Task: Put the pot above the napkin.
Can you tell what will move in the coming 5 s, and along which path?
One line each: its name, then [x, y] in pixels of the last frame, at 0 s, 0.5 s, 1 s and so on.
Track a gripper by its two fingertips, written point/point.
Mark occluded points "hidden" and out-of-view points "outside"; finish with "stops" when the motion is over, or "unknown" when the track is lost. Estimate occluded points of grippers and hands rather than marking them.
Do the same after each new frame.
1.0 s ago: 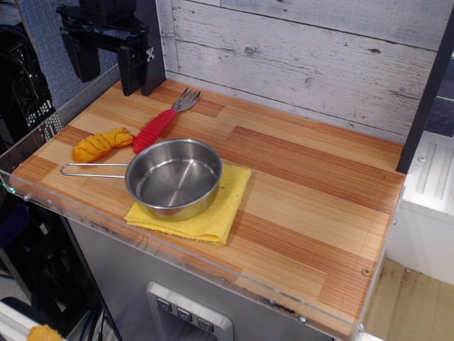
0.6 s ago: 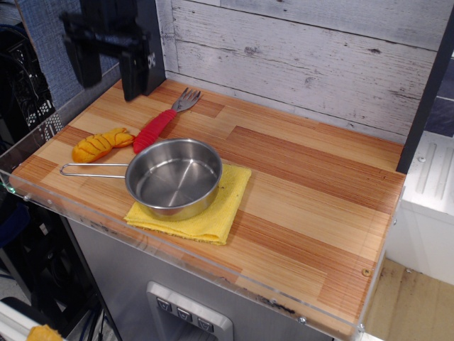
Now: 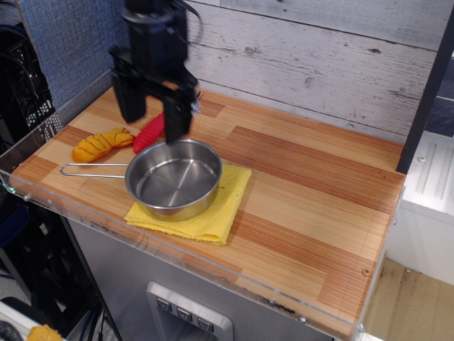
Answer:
steel pot with wire handle: [170, 178] [170, 178] [170, 178] [170, 176] [170, 163] [168, 150] [184, 128] [249, 103] [268, 93] [262, 84] [301, 134]
yellow folded napkin: [193, 199] [193, 199] [193, 199] [192, 197] [189, 187] [190, 182] stops
black robot gripper: [133, 119]/[175, 140] [153, 143]/[192, 168] [184, 168]/[222, 193] [198, 177]/[231, 200] [204, 184]/[216, 194] [200, 170]/[210, 176] [216, 149]/[226, 155] [285, 123]/[298, 129] [303, 115]/[315, 122] [292, 110]/[301, 117] [322, 156]/[329, 164]

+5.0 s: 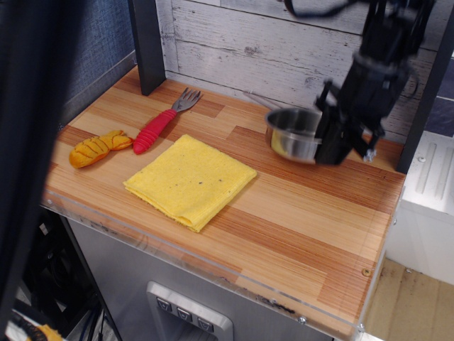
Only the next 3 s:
steel pot with wire handle: [301, 134] [306, 134] [312, 135] [298, 136] [290, 137] stops
black robot gripper: [322, 156]/[329, 164] [330, 158]/[340, 168] [338, 160]/[351, 172] [289, 132]/[315, 152] [248, 102]/[287, 124] [208, 81]/[255, 99] [196, 75]/[246, 94]

